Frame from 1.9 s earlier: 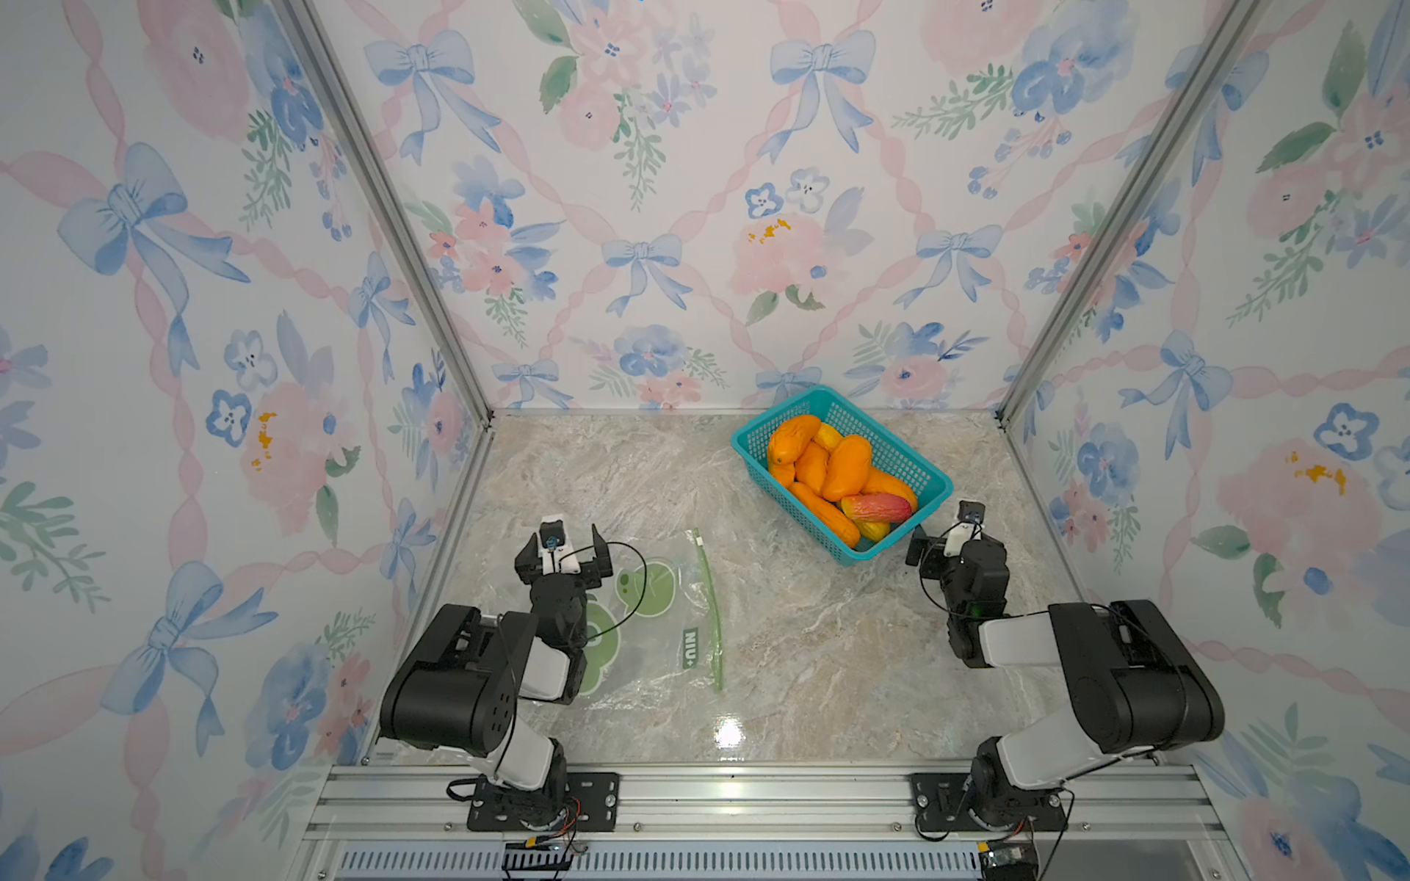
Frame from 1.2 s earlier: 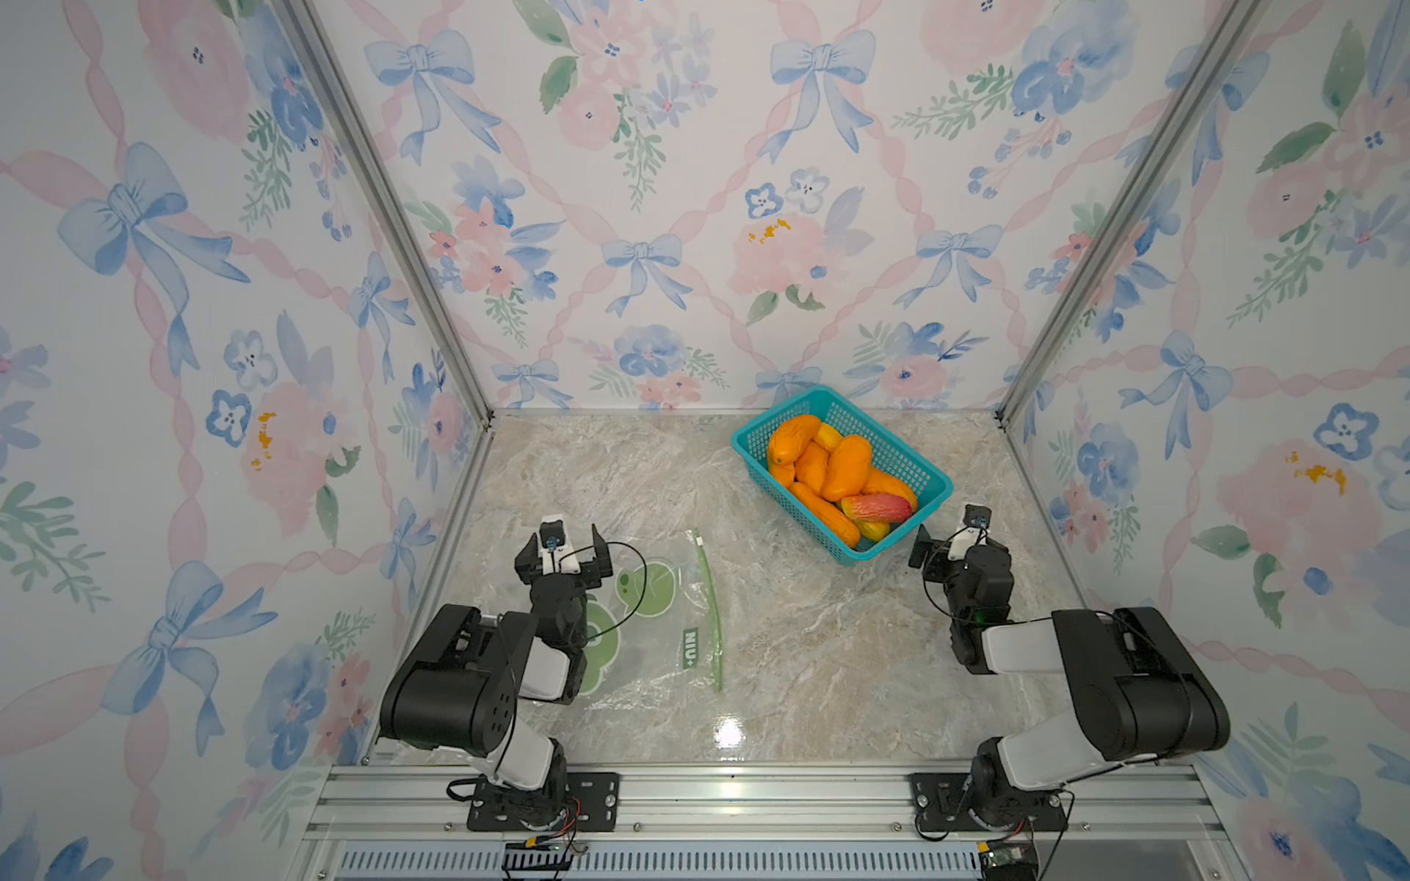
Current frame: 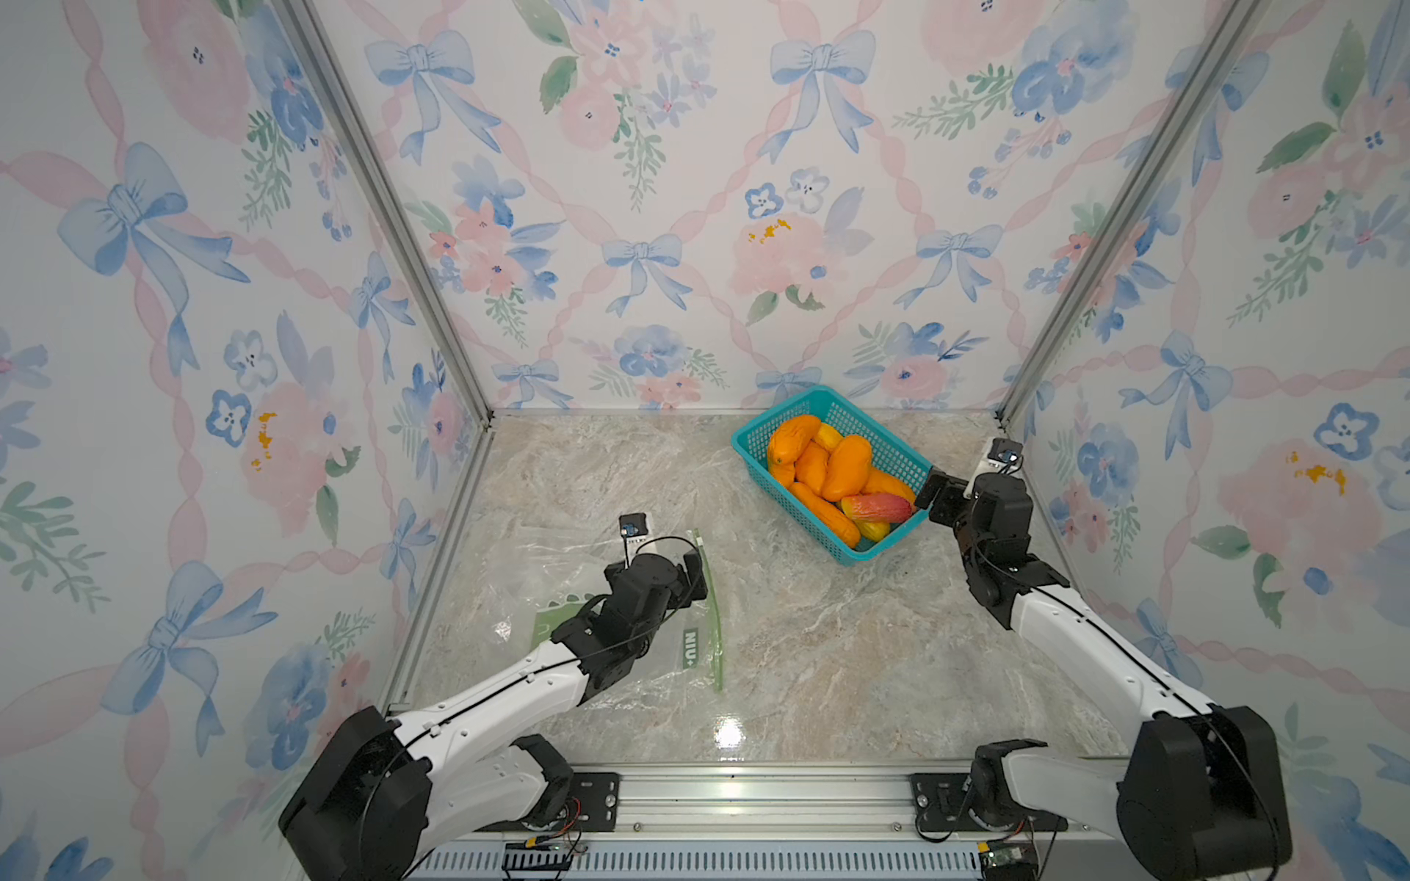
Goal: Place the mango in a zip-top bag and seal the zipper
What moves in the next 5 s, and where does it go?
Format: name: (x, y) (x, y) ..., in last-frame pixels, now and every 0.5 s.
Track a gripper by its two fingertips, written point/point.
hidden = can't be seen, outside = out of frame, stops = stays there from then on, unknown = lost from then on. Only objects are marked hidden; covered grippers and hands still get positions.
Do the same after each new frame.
clear zip-top bag with green print: (632, 619) (632, 619) (632, 618) (634, 604) (652, 559) (660, 534) (663, 512) (662, 496) (665, 489) (663, 487) (654, 485)
robot's left gripper: (643, 559)/(698, 553) (684, 576)/(734, 577) (675, 592)/(719, 595) (692, 582)/(693, 582) (694, 484)/(695, 484) (702, 457)/(703, 457) (711, 456)/(712, 457) (688, 454)/(689, 455) (665, 444)/(666, 444) (672, 439)/(673, 439) (685, 447)/(686, 447)
robot's right gripper: (931, 470)/(989, 488) (912, 479)/(969, 494) (903, 478)/(959, 492) (895, 470)/(951, 483) (815, 456)/(863, 465) (734, 460)/(771, 463) (710, 476)/(739, 476) (721, 469)/(722, 470) (737, 465)/(737, 465) (733, 466)/(757, 467) (745, 434)/(780, 440)

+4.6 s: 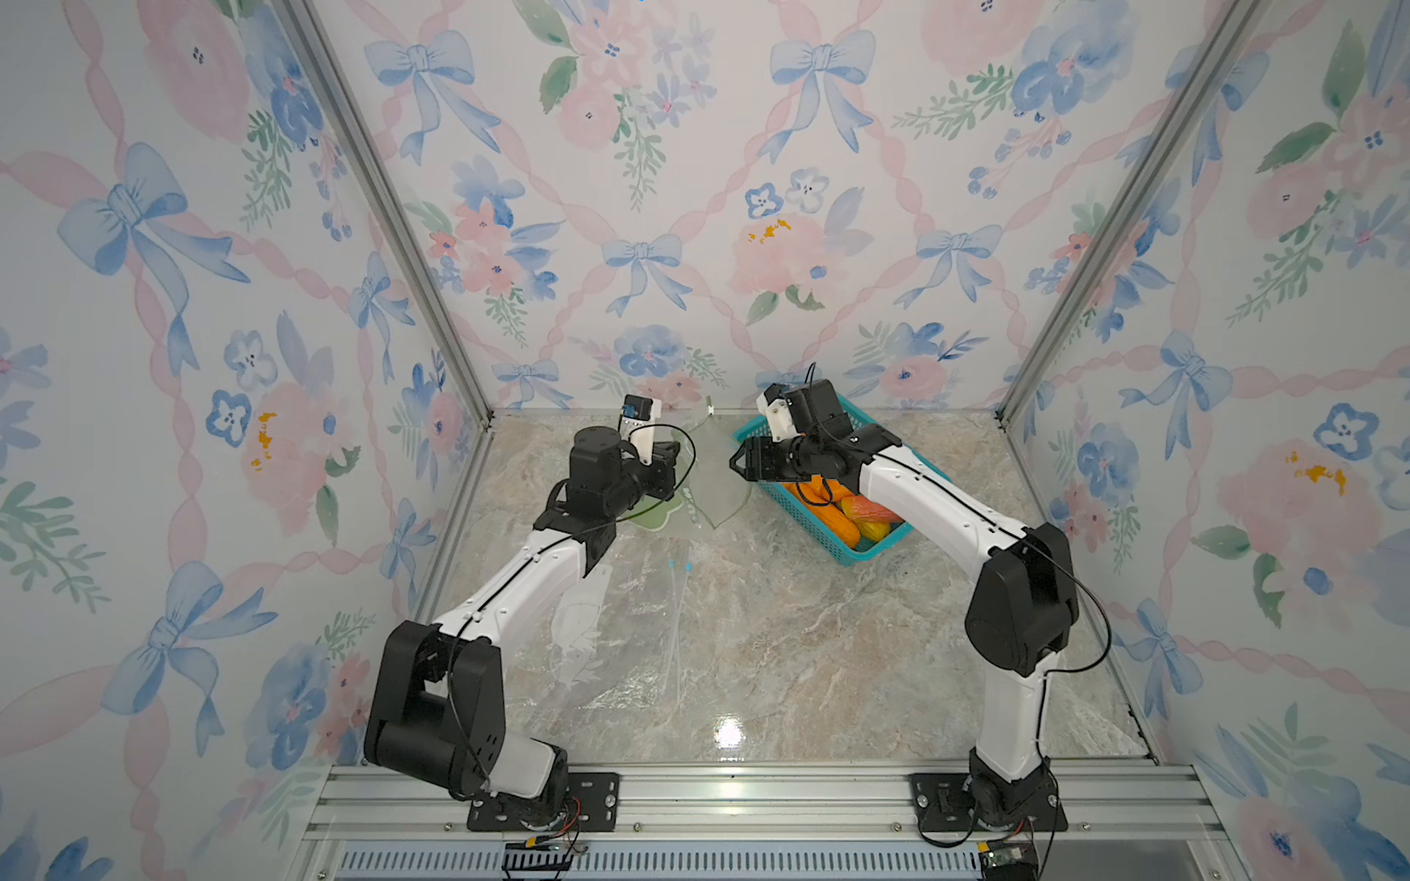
orange mango: (793, 438) (793, 438) (791, 440) (789, 442) (790, 443) (797, 435) (752, 452) (714, 478) (713, 479) (721, 465) (722, 499)
robot's left gripper: (678, 447)/(679, 447) (687, 449)/(689, 449) (688, 450)/(689, 450) (687, 450)/(688, 450) (687, 449)/(688, 449) (687, 448)/(688, 448) (688, 441)/(689, 441) (688, 440)/(690, 440) (697, 442)/(698, 442) (703, 462)/(704, 462) (694, 468)/(695, 468)
robot's right gripper: (730, 463)/(758, 464) (765, 421)/(799, 432) (780, 426)/(814, 446) (770, 430)/(805, 449) (771, 435)/(799, 447) (780, 447)/(808, 456) (742, 452)/(766, 453) (703, 493)/(724, 488) (710, 488)/(732, 489) (710, 464)/(732, 469) (701, 497)/(725, 500)

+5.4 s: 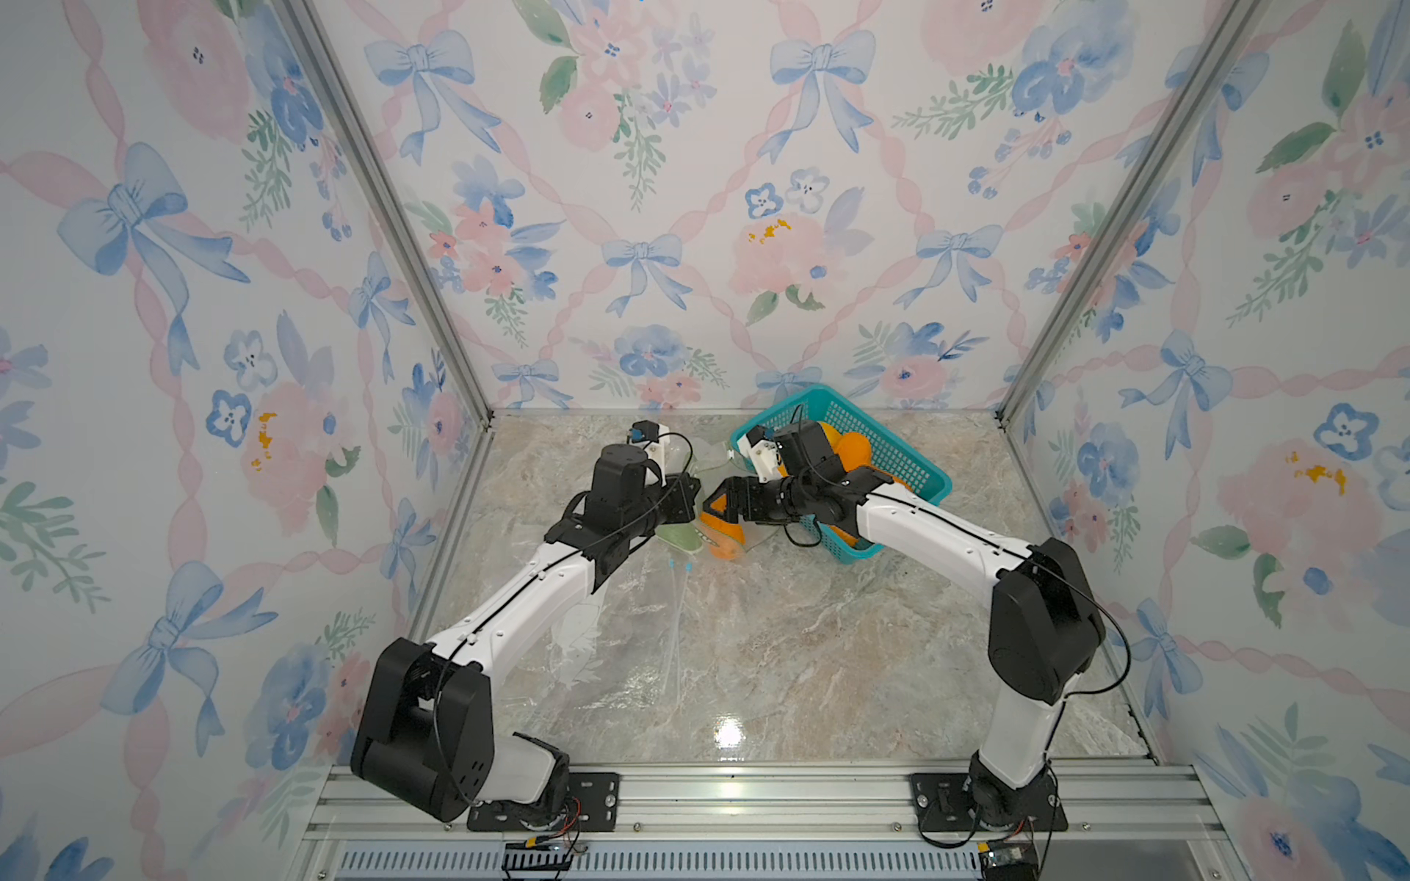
clear zip-top bag with green print: (690, 509) (696, 511) (694, 511) (697, 510) (698, 509) (700, 508) (707, 503) (715, 493) (714, 486) (708, 486) (701, 484)
large orange mango: (848, 463) (848, 464) (846, 467) (847, 468) (848, 470) (850, 472) (843, 453) (797, 429) (754, 437) (750, 444) (715, 482)
robot's left gripper: (698, 484)/(699, 484) (704, 478)/(704, 478) (703, 477)/(704, 477) (704, 474)/(705, 474) (704, 474)/(705, 474) (706, 475)/(706, 475) (709, 474)/(710, 474) (721, 451)/(722, 451) (727, 437)/(728, 437) stops
robot's right gripper: (707, 505)/(740, 508) (752, 471)/(789, 474) (838, 444)/(878, 457) (842, 443)/(885, 457) (833, 446)/(878, 456) (835, 451)/(869, 458) (836, 430)/(871, 435) (760, 406)/(797, 398) (726, 412)/(764, 398) (730, 436)/(766, 421) (719, 449)/(768, 428)

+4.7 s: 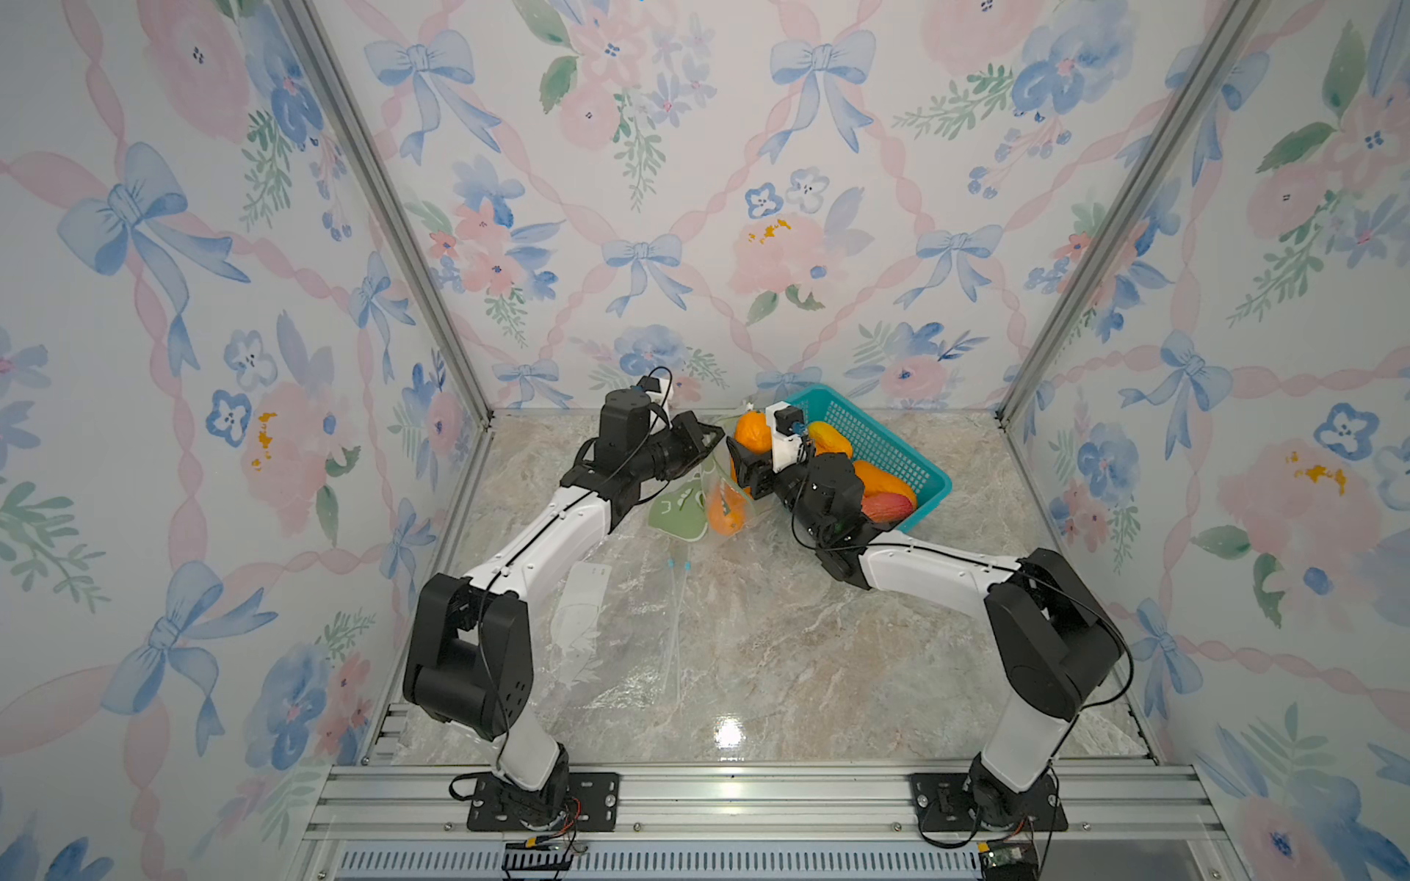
large orange mango: (751, 447) (696, 500) stops
robot's right gripper: (728, 440)/(765, 425) (719, 455)/(768, 434) (745, 446)/(792, 436) (839, 472)/(884, 480) (844, 446)/(877, 448) (835, 441)/(864, 438) (829, 446)/(855, 443) (823, 443)/(851, 440) (824, 449)/(851, 445) stops

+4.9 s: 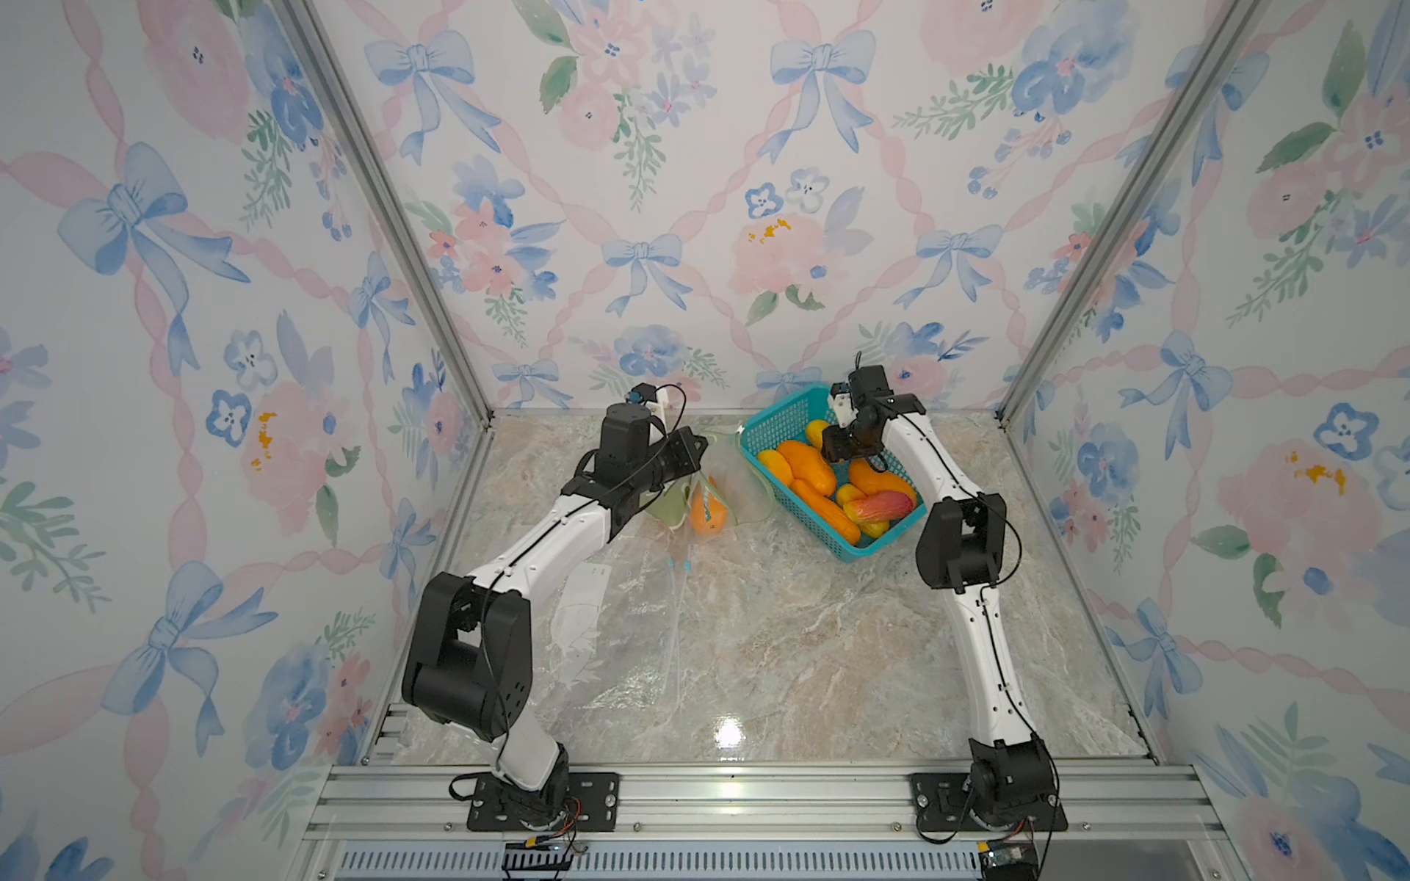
yellow mango: (826, 438) (836, 452) (846, 465) (820, 472) (760, 482) (744, 487) (733, 495) stops
robot's right gripper: (825, 453)/(847, 449) (832, 462)/(847, 461) (848, 480)/(864, 480) (853, 459)/(870, 460) (764, 502)/(781, 500) (742, 512)/(759, 512) (725, 494)/(754, 495) (750, 496)/(776, 497) (760, 500)/(778, 505) (763, 504)/(764, 504) (748, 464)/(749, 464)

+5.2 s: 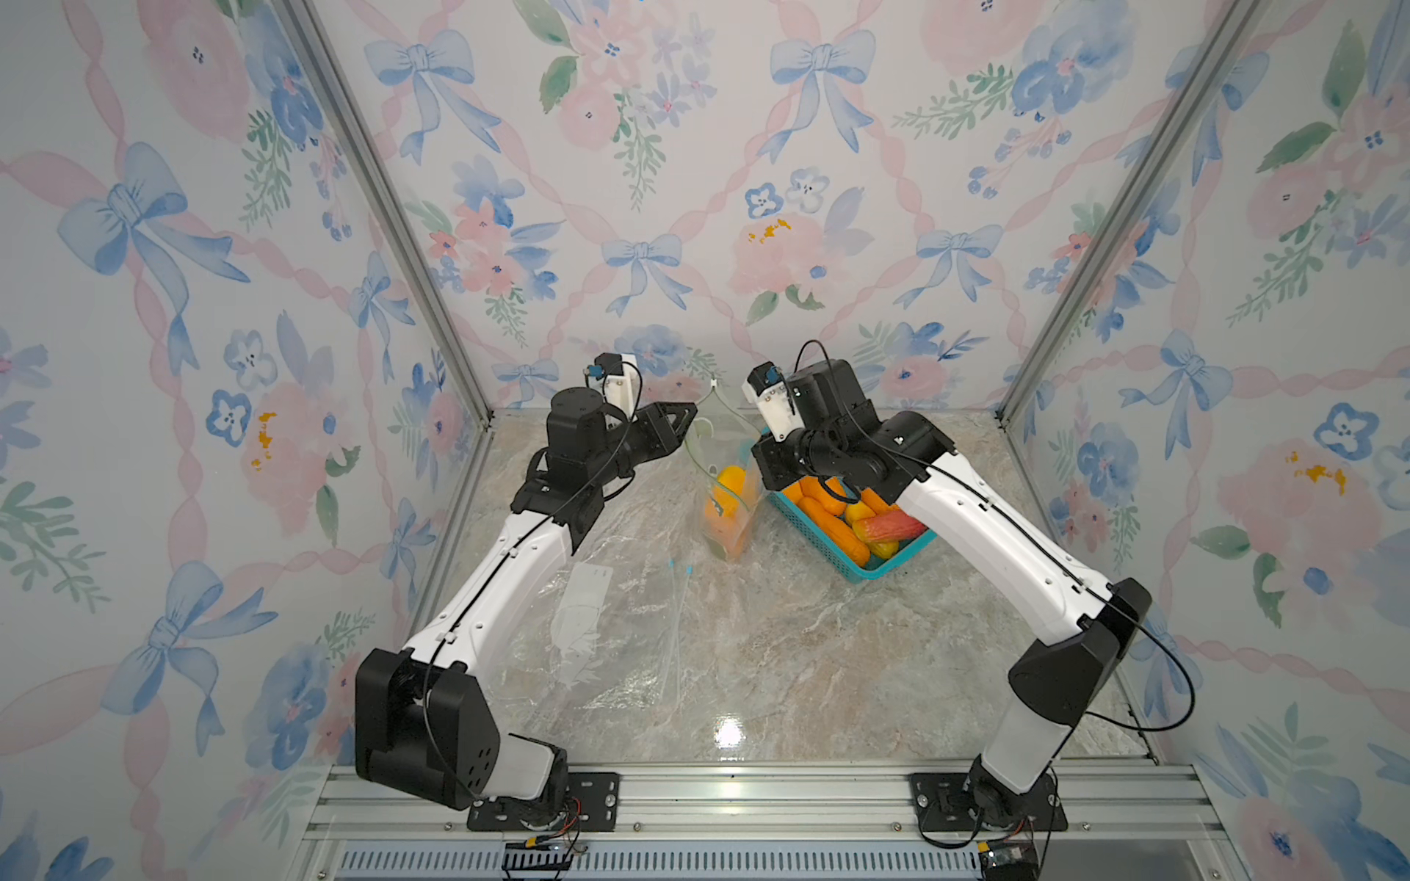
clear zip-top bag with green print: (729, 478) (765, 540) (784, 522) (769, 520) (767, 520) (746, 505) (720, 487) (721, 485) (724, 487) stops
orange mango: (729, 531) (793, 579) (800, 566) (778, 559) (778, 559) (745, 550) (704, 538) (713, 540) (708, 541) (734, 540) (736, 537)
large orange mango: (725, 520) (769, 575) (775, 555) (756, 548) (756, 548) (725, 539) (687, 527) (696, 531) (694, 533) (714, 535) (712, 531)
yellow mango: (729, 493) (749, 544) (760, 529) (751, 529) (751, 530) (717, 519) (674, 504) (679, 511) (681, 517) (692, 513) (690, 510)
robot's left gripper: (684, 412)/(695, 408) (629, 411)/(668, 404) (669, 475)/(690, 494) (697, 462)/(713, 488) (710, 466)/(717, 481) (711, 464)/(712, 465) (692, 409)/(693, 410) (692, 416)/(692, 416) (697, 421)/(697, 422) stops
robot's right gripper: (756, 450)/(757, 450) (774, 475)/(775, 474) (804, 453)/(805, 452) (791, 459)/(791, 458) (785, 460)/(785, 459) (785, 458)/(787, 455) (802, 466)/(819, 444) (791, 463)/(813, 428) (823, 489)/(847, 455) (806, 501)/(824, 477) (803, 480)/(807, 474)

